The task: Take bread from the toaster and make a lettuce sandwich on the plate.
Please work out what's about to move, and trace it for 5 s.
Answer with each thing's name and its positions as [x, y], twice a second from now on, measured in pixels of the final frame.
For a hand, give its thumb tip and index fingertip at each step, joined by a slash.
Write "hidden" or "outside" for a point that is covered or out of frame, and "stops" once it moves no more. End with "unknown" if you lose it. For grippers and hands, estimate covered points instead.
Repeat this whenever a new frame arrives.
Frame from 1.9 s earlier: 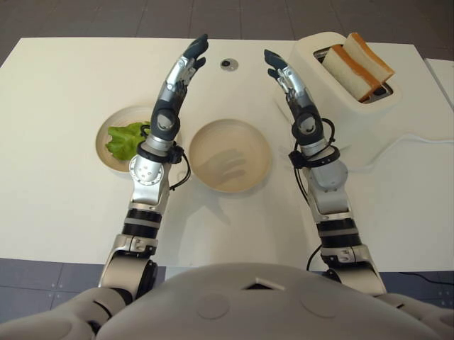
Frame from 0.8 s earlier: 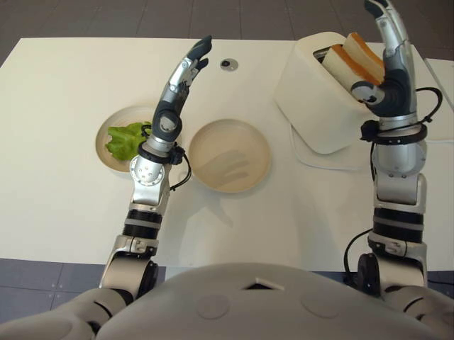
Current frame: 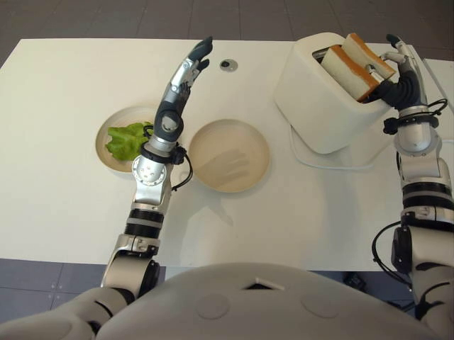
slice of white bread: [364, 65] [394, 44] [345, 84] [245, 165] [249, 143] [234, 149] [233, 160] [237, 169] stops
green lettuce leaf: [135, 140] [135, 140] [135, 140] [139, 141] [149, 146] [152, 146] [158, 140] [165, 132] [193, 147] stops
beige round plate: [230, 155] [230, 155] [230, 155] [232, 152] [235, 147] [231, 156] [234, 164] [238, 171] stops
cream round plate: [137, 139] [137, 139] [137, 139] [140, 140] [148, 142] [150, 142] stops
hand on the left: [170, 119]/[211, 38] [174, 123]/[208, 41] [167, 118]/[152, 77] [153, 138]/[144, 118] [160, 141]/[159, 133] [163, 139]/[163, 131] [168, 136]/[169, 128] [175, 132]/[176, 125] [214, 142]/[217, 134] [211, 150]/[212, 116] [204, 148]/[207, 130]
hand on the right: [369, 67]/[382, 57] [423, 34]/[440, 25] outside [255, 150]/[257, 138] [264, 130]/[267, 118] [245, 137]/[250, 124] [263, 131]/[255, 106] [294, 118]/[270, 78] [311, 109]/[279, 59] stops

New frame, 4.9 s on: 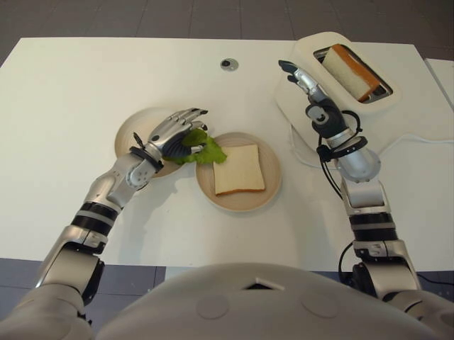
slice of white bread: [237, 169] [238, 170] [238, 169] [238, 169] [238, 169] [238, 169] [238, 169] [238, 169] [238, 169] [239, 170] [245, 173]
slice of white bread: [347, 76] [347, 76] [347, 76] [347, 76] [347, 76] [347, 76] [352, 71] [361, 54] [258, 125] [244, 152] [244, 166]
green lettuce leaf: [194, 147] [201, 146] [213, 146] [228, 153] [233, 162] [232, 160] [232, 160] [232, 160] [231, 163] [233, 163] [239, 166]
hand on the left: [203, 147]/[206, 128] [206, 148]/[210, 135] [214, 150]/[220, 138] [233, 167]/[241, 144] [242, 181]/[256, 136] [230, 162]/[257, 94] [229, 162]/[257, 98] [212, 157]/[247, 91] [91, 120]/[175, 35] [177, 176]/[227, 121] [217, 207]/[252, 164]
hand on the right: [310, 110]/[279, 61] [309, 111]/[278, 62] [309, 111]/[278, 62] [309, 111]/[278, 62] [312, 111]/[283, 54] [328, 107]/[319, 27] [351, 83]/[372, 47] [377, 51]/[398, 34] [272, 113]/[277, 96] [252, 138]/[254, 124] [256, 129]/[248, 120]

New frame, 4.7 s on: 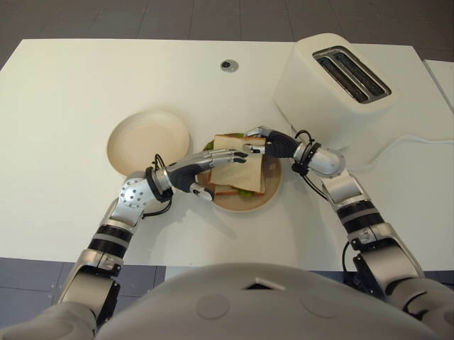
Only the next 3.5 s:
slice of white bread: [239, 171] [249, 175] [239, 165] [235, 161] [231, 136] [228, 120] stops
slice of white bread: [238, 163] [248, 169] [239, 158] [236, 154] [232, 129] [228, 112] stops
green lettuce leaf: [234, 164] [242, 167] [233, 158] [230, 154] [225, 130] [222, 114] stops
beige round plate: [239, 172] [249, 176] [240, 166] [236, 162] [231, 137] [228, 120] stops
hand on the left: [212, 198]/[248, 155] [221, 212]/[255, 170] [208, 220]/[230, 202] [213, 232]/[227, 227] [227, 182]/[234, 172] [219, 140]/[229, 110] [197, 133]/[218, 78] [175, 125]/[206, 47]
hand on the right: [244, 147]/[245, 135] [263, 118]/[250, 110] [281, 137]/[268, 135] [272, 198]/[259, 196] [251, 191]/[243, 185] [267, 149]/[248, 129] [305, 126]/[265, 84] [343, 102]/[281, 40]

